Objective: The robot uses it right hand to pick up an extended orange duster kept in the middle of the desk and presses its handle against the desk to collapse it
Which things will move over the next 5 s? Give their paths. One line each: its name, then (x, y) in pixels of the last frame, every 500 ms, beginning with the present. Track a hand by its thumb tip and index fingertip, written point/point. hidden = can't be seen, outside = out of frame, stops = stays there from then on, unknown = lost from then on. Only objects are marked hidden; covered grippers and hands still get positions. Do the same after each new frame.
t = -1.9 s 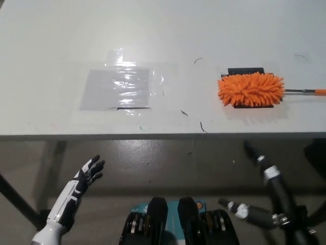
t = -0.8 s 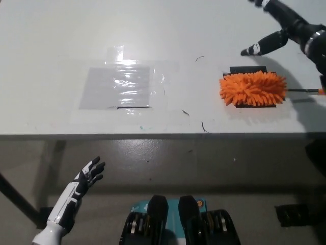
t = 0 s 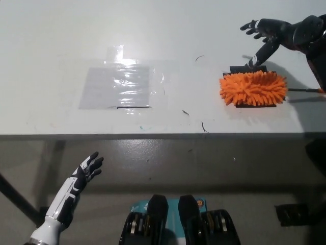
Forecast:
orange duster: (271, 90) (271, 90) (271, 90) (270, 92) (269, 85) (269, 75) hidden hidden (248, 1) (242, 15) (241, 23)
left hand: (80, 165)/(97, 152) (79, 165)/(97, 152) (79, 164)/(96, 151) (79, 163)/(96, 149) (78, 162)/(96, 148) (79, 160)/(96, 146) (79, 158)/(96, 144) (78, 161)/(96, 147) stops
right hand: (246, 67)/(240, 29) (247, 78)/(238, 40) (258, 99)/(243, 62) (255, 104)/(240, 71) (250, 95)/(238, 64) (251, 84)/(237, 51) outside outside outside outside (236, 0)/(251, 0)

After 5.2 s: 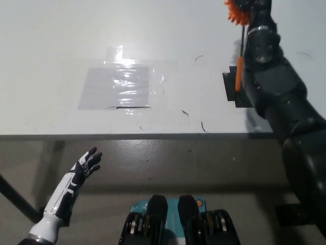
orange duster: (242, 24) (234, 39) (265, 39) (263, 39) hidden (250, 9) (234, 51) (221, 58) stops
left hand: (78, 161)/(96, 148) (78, 160)/(96, 147) (78, 160)/(96, 146) (78, 161)/(95, 148) (78, 162)/(96, 148) (78, 162)/(96, 149) (79, 163)/(96, 149) (79, 163)/(96, 149) (79, 164)/(97, 150) (80, 164)/(98, 150) (82, 152)/(100, 139)
right hand: (236, 0)/(251, 0) (219, 34)/(244, 21) (251, 29)/(259, 14) (251, 26)/(257, 11) outside (231, 18)/(232, 0) (231, 67)/(226, 27) (228, 64)/(226, 27) (223, 65)/(229, 21) (230, 124)/(237, 75) (231, 178)/(240, 121)

